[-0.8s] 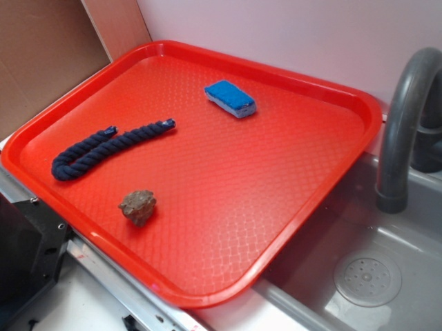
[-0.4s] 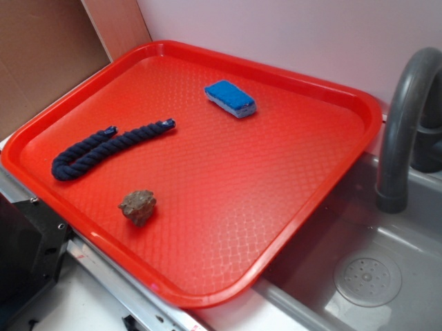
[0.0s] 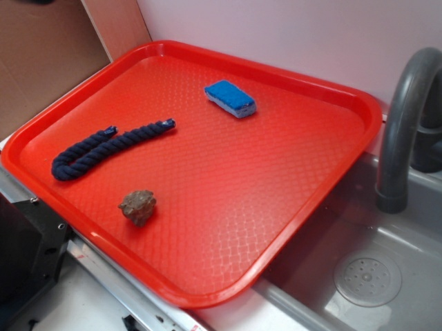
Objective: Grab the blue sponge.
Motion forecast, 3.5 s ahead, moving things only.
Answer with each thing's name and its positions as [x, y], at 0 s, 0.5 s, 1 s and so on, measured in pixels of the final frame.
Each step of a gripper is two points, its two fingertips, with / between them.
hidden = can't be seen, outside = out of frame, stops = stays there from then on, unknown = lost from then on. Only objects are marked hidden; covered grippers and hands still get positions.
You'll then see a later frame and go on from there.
blue sponge: [230, 99] [230, 99] [230, 99] [232, 98] [236, 97] [238, 95] [197, 62] [165, 38]
robot's right gripper: outside [137, 6]/[191, 3] [197, 60]/[255, 56] [208, 81]/[261, 73] [213, 92]/[262, 81] [229, 106]/[267, 97] [193, 71]/[226, 71] [163, 44]/[194, 51]

